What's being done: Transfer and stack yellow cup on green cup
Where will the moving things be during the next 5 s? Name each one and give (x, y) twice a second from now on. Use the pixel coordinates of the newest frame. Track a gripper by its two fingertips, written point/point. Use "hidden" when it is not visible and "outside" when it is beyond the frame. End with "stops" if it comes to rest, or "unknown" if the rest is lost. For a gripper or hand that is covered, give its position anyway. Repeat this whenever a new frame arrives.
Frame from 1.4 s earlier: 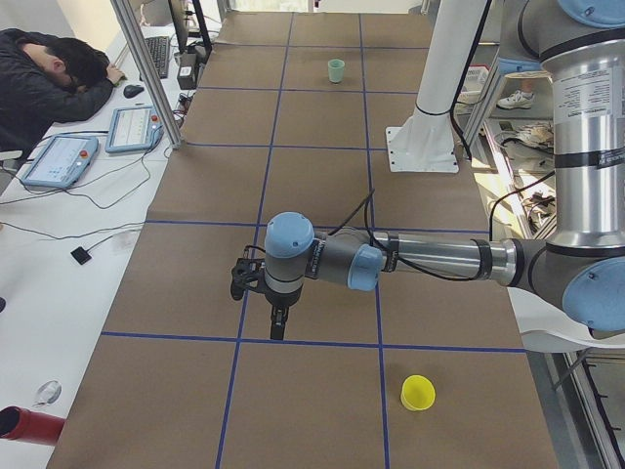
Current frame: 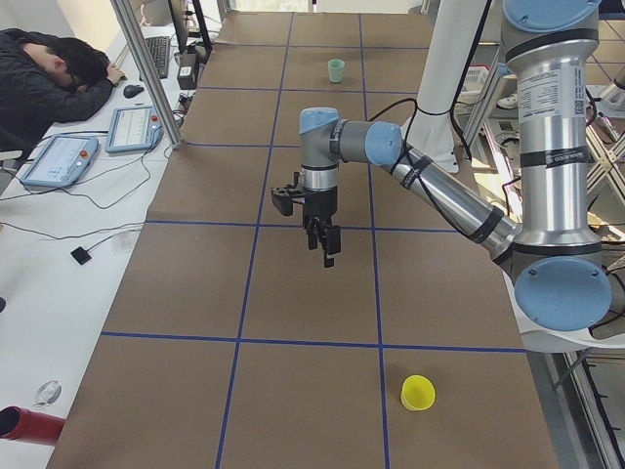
yellow cup: (418, 393) (418, 393) (418, 393) (418, 393) (421, 397) (423, 400) (426, 404) stops
left gripper: (329, 267)/(312, 248) (346, 304)/(348, 288) (362, 340)/(384, 328) (378, 372)/(415, 362) (389, 380)/(425, 370) (400, 389)/(436, 377) (408, 395)/(443, 383) (409, 399)/(445, 387) (410, 402)/(446, 390) (410, 407)/(446, 394) (407, 411)/(444, 399)

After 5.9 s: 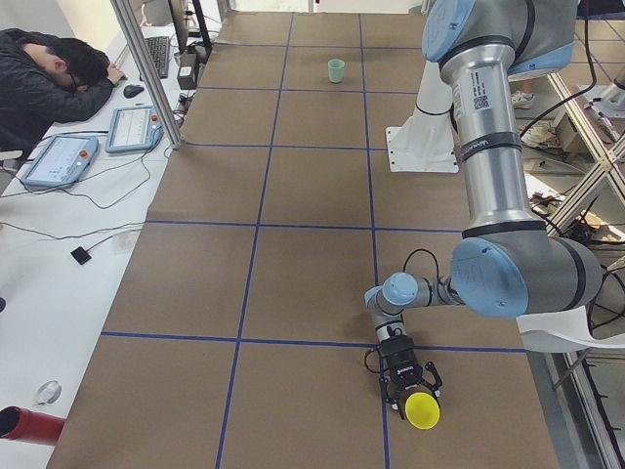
yellow cup: (422, 409) (386, 408) (349, 406) (314, 369) (280, 292) (246, 215) (239, 160) (277, 142) (308, 129) (316, 125) (324, 121)
left gripper: (402, 419)/(439, 407) (368, 412)/(403, 408) (333, 405)/(366, 408) (300, 365)/(328, 373) (270, 286)/(289, 299) (239, 208)/(249, 225) (237, 152)/(239, 171) (279, 134)/(274, 152) (313, 123)/(304, 139) (321, 119)/(312, 136) (329, 115)/(319, 132)
right gripper: outside outside outside outside outside outside (285, 59)/(289, 53) (290, 87)/(290, 81) (302, 100)/(302, 95) (308, 107)/(307, 100) (313, 113)/(312, 106)

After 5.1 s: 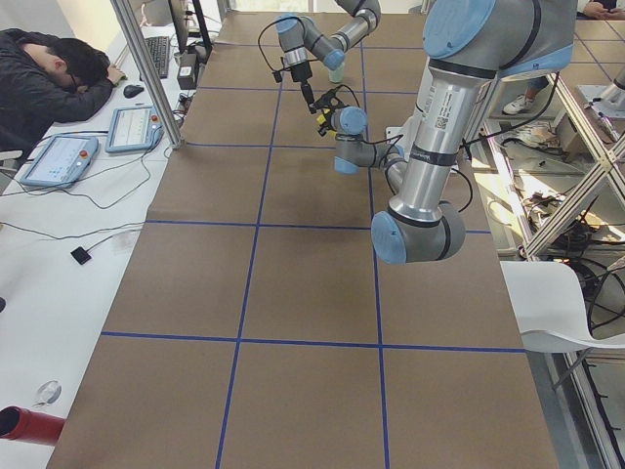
yellow cup: (325, 120) (326, 120) (327, 119) (327, 119) (328, 119) (328, 119) (323, 115) (308, 105) (300, 89) (301, 66) (304, 47)
left gripper: (330, 114)/(320, 132) (330, 114)/(320, 131) (331, 113)/(320, 130) (331, 112)/(320, 129) (331, 111)/(320, 129) (331, 111)/(320, 128) (327, 110)/(319, 130) (317, 110)/(315, 134) (298, 127)/(299, 151) (267, 170)/(266, 186) (240, 208)/(236, 218)
right gripper: (313, 113)/(312, 107) (317, 114)/(316, 107) (320, 115)/(319, 108) (323, 115)/(322, 109) (324, 114)/(323, 109) (325, 114)/(324, 109) (320, 109)/(319, 105) (307, 98)/(306, 94) (299, 82)/(300, 78) (301, 59)/(301, 55) (304, 41)/(305, 37)

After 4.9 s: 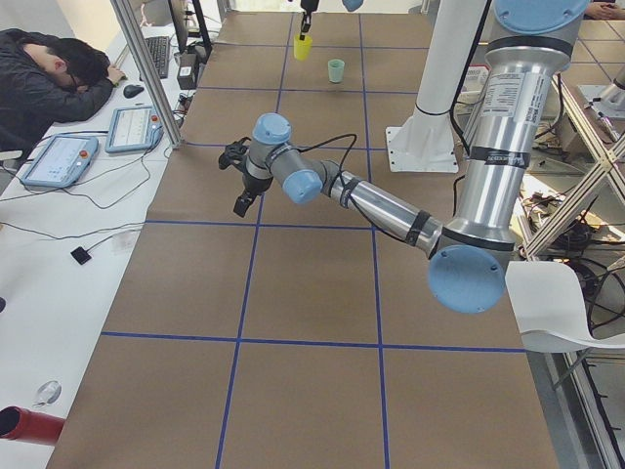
yellow cup: (302, 47) (316, 50) (327, 53) (331, 54) (335, 55) (336, 59) (336, 63) stops
left gripper: (242, 205)/(238, 215) (232, 222)/(227, 232) (224, 234)/(220, 245) (224, 238)/(220, 248) (224, 241)/(220, 251) (224, 241)/(220, 252) (224, 241)/(220, 252) (224, 251)/(220, 262) (226, 290)/(221, 301) (227, 329)/(221, 341) (233, 360)/(226, 371)
right gripper: (302, 40)/(303, 36) (315, 44)/(317, 40) (326, 46)/(327, 42) (330, 47)/(331, 44) (334, 49)/(335, 45) (335, 50)/(336, 46) (334, 51)/(335, 46) (334, 52)/(335, 47) outside outside outside

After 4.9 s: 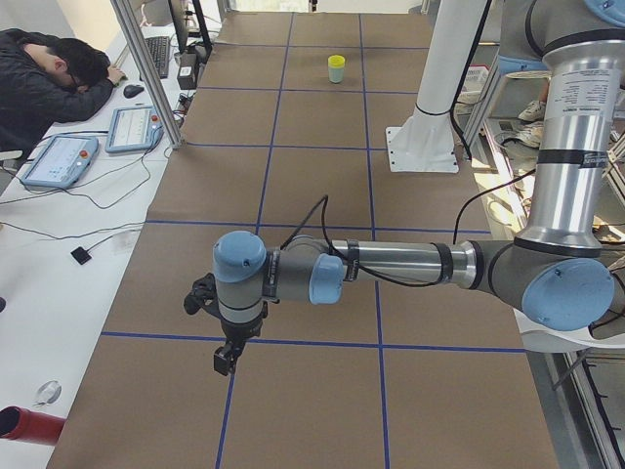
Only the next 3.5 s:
left gripper: (228, 362)/(222, 373) (255, 350)/(250, 361) (274, 343)/(271, 353) (279, 345)/(277, 355) stops

